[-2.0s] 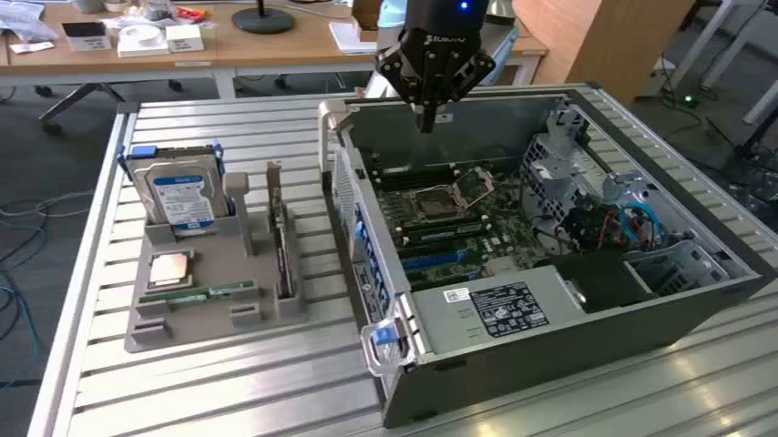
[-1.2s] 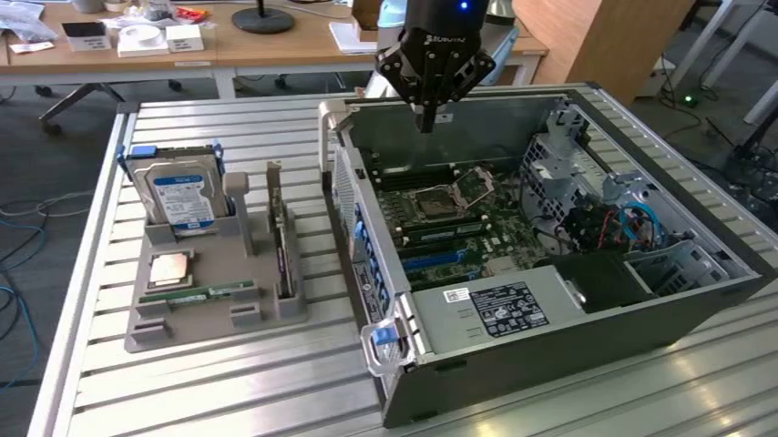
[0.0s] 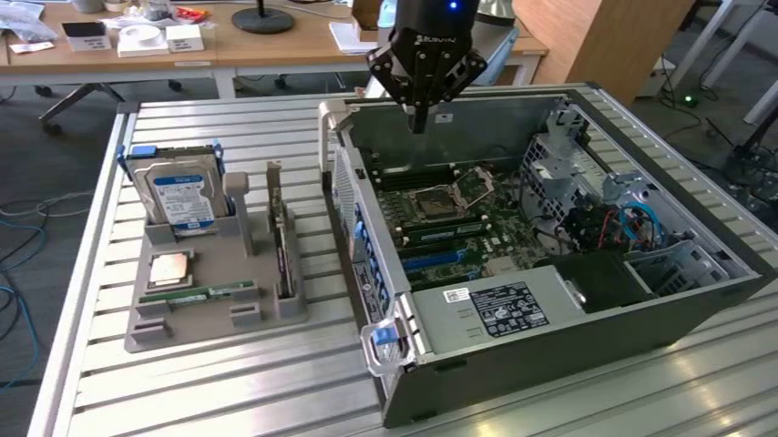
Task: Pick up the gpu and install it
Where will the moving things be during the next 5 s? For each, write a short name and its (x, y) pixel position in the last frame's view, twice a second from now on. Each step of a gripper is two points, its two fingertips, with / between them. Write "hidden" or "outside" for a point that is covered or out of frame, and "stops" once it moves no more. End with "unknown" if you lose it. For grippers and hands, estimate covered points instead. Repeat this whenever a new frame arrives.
gripper: (416, 129)/(416, 129) (411, 130)/(411, 130) (406, 130)/(406, 130) (402, 130)/(401, 130) (398, 131)/(397, 131) (394, 131)/(394, 131) (391, 132)/(390, 132) (387, 132)/(387, 132) (384, 132)/(383, 132) (380, 133)/(380, 133) (377, 133)/(376, 133)

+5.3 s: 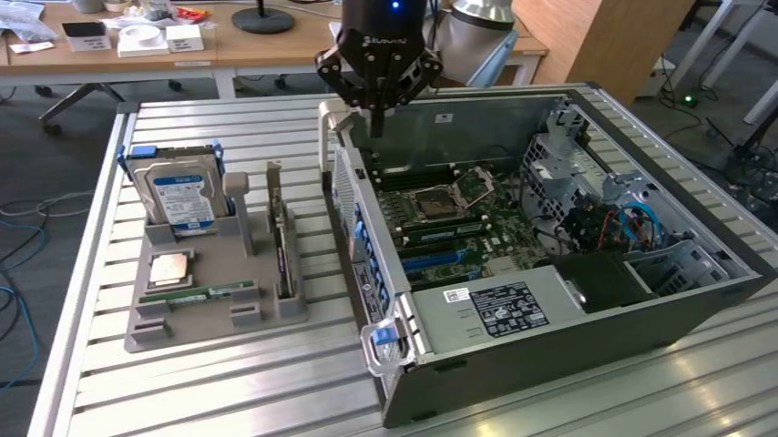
gripper: (375, 133)/(374, 133) (372, 134)/(371, 134) (368, 134)/(368, 134) (362, 135)/(361, 135) (356, 135)/(356, 135) (351, 136)/(351, 136) (346, 136)/(346, 136) (342, 137)/(341, 137) (339, 137)/(338, 137) (336, 137)/(335, 137) (332, 138)/(331, 138)

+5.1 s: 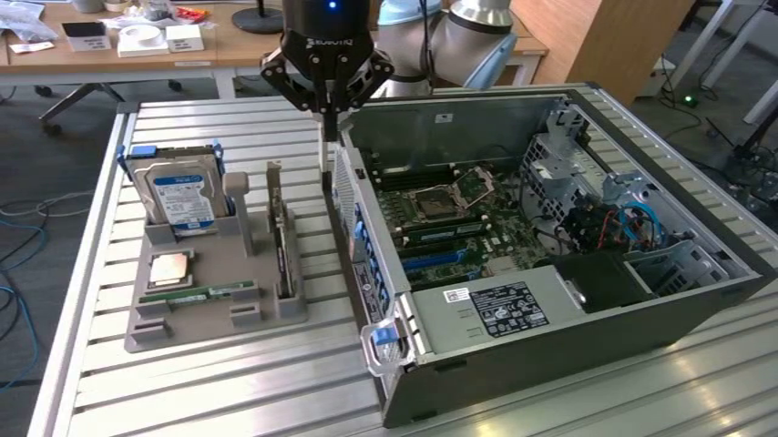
gripper: (331, 138)/(330, 138) (324, 139)/(324, 139) (317, 139)/(317, 140) (309, 140)/(308, 140) (301, 141)/(301, 141) (294, 142)/(293, 142) (287, 143)/(286, 143) (279, 144)/(279, 144) (274, 145)/(274, 145) stops

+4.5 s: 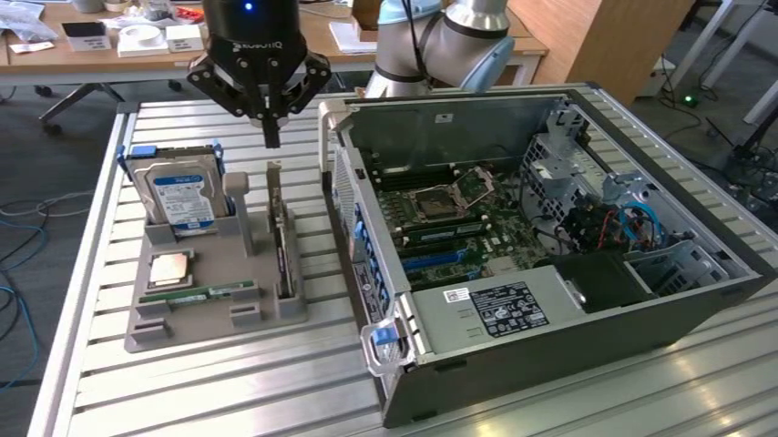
gripper: (274, 145)/(273, 145) (271, 145)/(270, 145) (271, 145)/(270, 145) (271, 147)/(271, 147) (271, 150)/(271, 150) (268, 152)/(268, 152) (267, 154)/(267, 154) stops

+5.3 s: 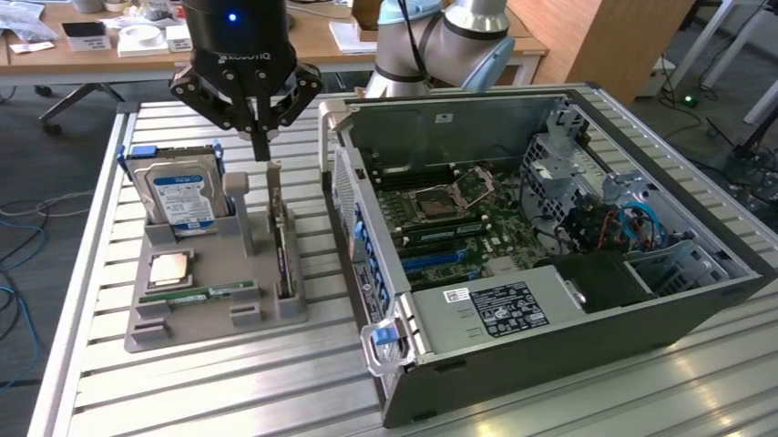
gripper: (265, 158)/(264, 158) (265, 158)/(264, 158) (265, 158)/(264, 158) (271, 157)/(258, 158) (278, 157)/(250, 158) (280, 156)/(248, 159) (280, 159)/(249, 161) (281, 163)/(250, 166) (281, 167)/(250, 169) stops

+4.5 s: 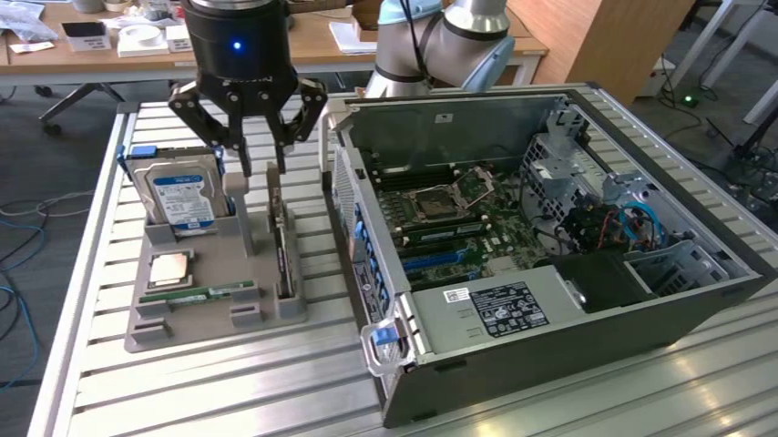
gripper: (282, 170)/(251, 173) (282, 172)/(251, 175) (282, 173)/(252, 175) (282, 175)/(252, 178) (282, 177)/(252, 179) (282, 178)/(253, 180) (283, 179)/(253, 182) (283, 182)/(254, 184) (283, 187)/(254, 189) (284, 192)/(256, 195) (285, 197)/(256, 199)

